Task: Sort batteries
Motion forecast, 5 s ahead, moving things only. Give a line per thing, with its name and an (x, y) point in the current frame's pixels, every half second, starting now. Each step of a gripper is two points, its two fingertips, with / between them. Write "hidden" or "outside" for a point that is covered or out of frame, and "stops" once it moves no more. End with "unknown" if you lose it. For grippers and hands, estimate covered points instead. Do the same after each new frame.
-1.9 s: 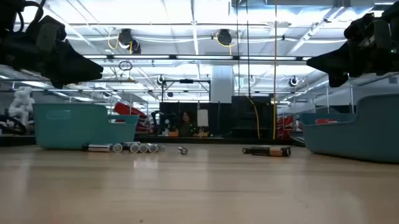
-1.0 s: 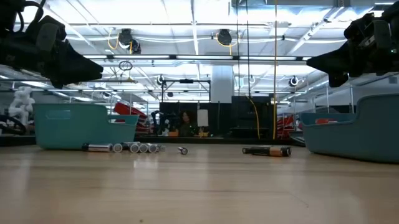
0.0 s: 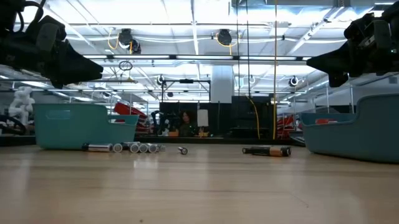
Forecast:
robot's left gripper: (102, 76)/(103, 70) (102, 76)/(103, 70) (102, 76)/(103, 70) (103, 70)/(105, 63) (103, 69)/(105, 61) (104, 66)/(105, 58) (105, 59)/(107, 51) (117, 45)/(117, 38) (125, 74)/(123, 70) (89, 103)/(86, 103) (66, 118)/(60, 123)
robot's right gripper: (307, 62)/(307, 62) (307, 62)/(307, 62) (307, 55)/(307, 55) (307, 57)/(307, 57) (307, 55)/(307, 55) (304, 61)/(304, 61) (306, 67)/(306, 67) (306, 65)/(306, 65) (307, 49)/(307, 49) (301, 52)/(301, 52) (283, 57)/(283, 58)

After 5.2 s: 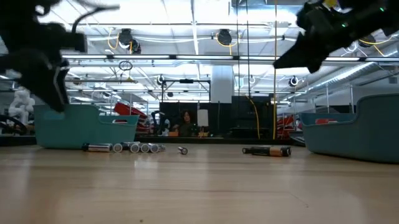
silver and black battery: (97, 147) (97, 147) (97, 147) (97, 147) (94, 124) (90, 95) hidden hidden hidden hidden hidden
robot's left gripper: (70, 105)/(66, 108) (99, 98)/(90, 100) (101, 130)/(91, 133) (103, 146)/(95, 148) (101, 147)/(98, 148) (94, 85)/(92, 86) (108, 86)/(105, 89) (132, 124)/(131, 129) (138, 132)/(141, 133) (132, 138)/(136, 139) (133, 147)/(134, 150)
robot's right gripper: (271, 65)/(271, 65) (253, 60)/(253, 60) (255, 55)/(255, 55) (258, 59)/(258, 59) (258, 58)/(258, 58) (258, 58)/(258, 58) (258, 56)/(258, 56) stops

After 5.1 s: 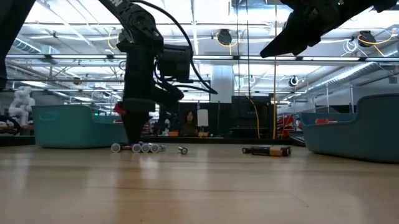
silver and black battery: (131, 146) (122, 119) hidden hidden hidden hidden hidden hidden hidden hidden hidden
silver battery: (116, 148) (117, 148) (117, 148) (117, 148) (117, 148) (117, 148) (116, 148) (113, 117) hidden hidden hidden
robot's left gripper: (135, 148)/(136, 150) (132, 118)/(131, 119) (107, 104)/(101, 109) (132, 98)/(114, 103) (130, 125)/(112, 130) (124, 142)/(106, 147) (117, 153)/(108, 155) (123, 118)/(120, 119) (98, 100)/(92, 102) (131, 113)/(126, 116) (132, 135)/(127, 138)

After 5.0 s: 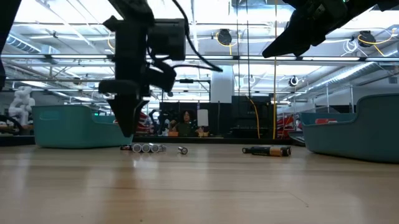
thin black and red battery: (131, 147) (131, 147) (122, 141) (97, 113) hidden hidden hidden hidden hidden hidden hidden
silver battery: (137, 148) (137, 148) (130, 150) (113, 150) (103, 150) (112, 150) (114, 150) (105, 136) (99, 107) (104, 94) hidden
silver battery: (145, 148) (145, 148) (145, 150) (133, 151) (136, 151) (142, 151) stops
robot's left gripper: (132, 135)/(127, 138) (128, 148)/(124, 152) (123, 140)/(123, 140) (90, 112)/(88, 113) (91, 99)/(84, 101) (114, 108)/(99, 108) (124, 141)/(107, 146) (110, 156)/(106, 156) (100, 101)/(98, 102) (102, 98)/(97, 101) (137, 110)/(136, 111)

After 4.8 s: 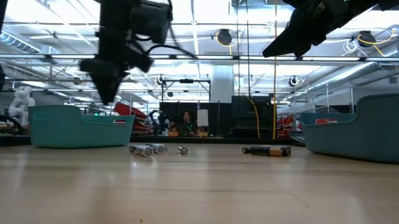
silver battery: (143, 151) (143, 151) (143, 151) (146, 151) (106, 104) hidden hidden hidden hidden hidden hidden
thin black and silver battery: (140, 149) (140, 149) (140, 149) (138, 149) (140, 149) (140, 149) (140, 149) (129, 138) (114, 124) (102, 113) hidden
robot's left gripper: (113, 103)/(108, 106) (135, 121)/(125, 122) (151, 141)/(138, 146) (139, 156)/(136, 157) (102, 104)/(99, 105) (103, 103)/(98, 106) (141, 117)/(139, 117) (137, 148)/(135, 151) (128, 148)/(128, 148) (100, 110)/(99, 110) (100, 95)/(94, 101)
robot's right gripper: (263, 54)/(263, 54) (262, 59)/(262, 59) stops

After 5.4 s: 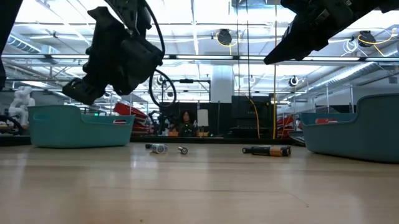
silver and black battery: (154, 146) (154, 146) (154, 146) (154, 146) (153, 146) (151, 146) (112, 110) hidden hidden hidden hidden
robot's left gripper: (96, 96)/(90, 103) (127, 99)/(123, 104) (154, 117)/(150, 121) (151, 133)/(144, 138) (156, 142)/(150, 146) (151, 150)/(150, 151) (104, 108)/(103, 109) (98, 95)/(95, 99) (161, 97)/(159, 101) (165, 102)/(163, 105) (169, 85)/(169, 87)
robot's right gripper: (264, 61)/(264, 61) (264, 61)/(264, 61) (264, 60)/(264, 60) (264, 60)/(264, 61) (264, 60)/(264, 61) (264, 61)/(264, 61) (264, 60)/(264, 60) (264, 60)/(264, 60) (267, 75)/(267, 76) (256, 107)/(254, 107) (256, 142)/(255, 139)

